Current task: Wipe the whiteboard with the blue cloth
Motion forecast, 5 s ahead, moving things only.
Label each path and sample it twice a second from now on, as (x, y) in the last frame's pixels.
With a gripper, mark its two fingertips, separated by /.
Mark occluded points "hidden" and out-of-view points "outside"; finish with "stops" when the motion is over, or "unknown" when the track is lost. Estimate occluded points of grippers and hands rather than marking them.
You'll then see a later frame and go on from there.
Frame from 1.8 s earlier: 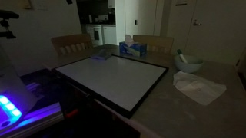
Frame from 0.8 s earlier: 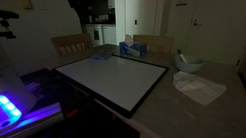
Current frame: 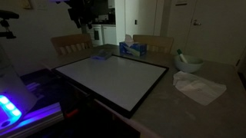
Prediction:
gripper: (91, 28)/(80, 28) (97, 38)/(87, 37) (102, 47)/(93, 45) (105, 53)/(96, 51) (103, 56)/(95, 55) (101, 56)/(97, 55) (96, 55)/(95, 55) (96, 56)/(95, 55) (96, 56)/(95, 56) (99, 57)/(98, 56) (103, 59)/(102, 58)

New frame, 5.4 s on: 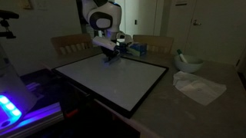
blue cloth: (111, 59) (113, 59) (118, 60) (123, 62) (130, 64) (137, 67) (144, 70) (152, 73) (159, 75) (165, 78) (162, 80)
white tissue: (199, 87) (199, 87) (199, 87) (199, 87) (199, 87) (199, 87) (199, 87) (199, 87) (199, 88) (201, 88) (206, 89)
gripper: (109, 60)/(108, 60) (110, 60)/(109, 60) (115, 61)/(114, 61) (120, 63)/(119, 62) (126, 65)/(125, 64) (133, 67)/(131, 66) (143, 71)/(141, 71) (150, 74)/(148, 73) (163, 76)/(161, 76) (163, 76)/(161, 76) (159, 80)/(157, 80)

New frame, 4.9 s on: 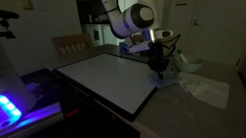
blue cloth: (164, 79) (157, 82) (146, 80) (137, 77) (131, 74) (125, 71) (121, 70) (116, 68) (113, 66) (111, 66) (110, 64)
gripper: (161, 78)/(159, 78) (152, 83)/(151, 83) (142, 81)/(141, 80) (132, 78)/(130, 77) (124, 74)/(123, 74) (121, 72)/(120, 72) (118, 71)/(117, 70) (114, 69)/(113, 68) (109, 67)/(108, 67) (109, 67)/(108, 66) (107, 65)/(106, 65)

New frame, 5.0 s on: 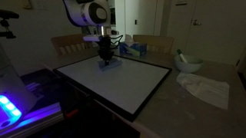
blue cloth: (110, 64) (107, 63) (102, 61) (96, 59) (89, 57) (83, 55) (76, 50) (69, 52) (70, 54) (74, 54) (78, 54)
gripper: (107, 65)/(106, 65) (104, 63)/(103, 63) (101, 62)/(99, 62) (95, 60)/(94, 60) (89, 58)/(88, 58) (82, 56)/(81, 56) (76, 48)/(74, 48) (67, 49)/(66, 49) (72, 53)/(71, 52) (75, 54)/(74, 54) (79, 53)/(78, 52)

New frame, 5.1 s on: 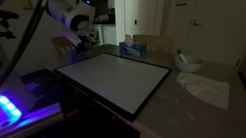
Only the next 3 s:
blue cloth: (78, 54) (68, 53) (65, 58) (76, 58) (75, 60) stops
gripper: (78, 53)/(77, 52) (68, 51)/(67, 50) (65, 55)/(64, 54) (76, 56)/(75, 55) (74, 59)/(73, 59) (77, 62)/(76, 61) (77, 62)/(76, 62)

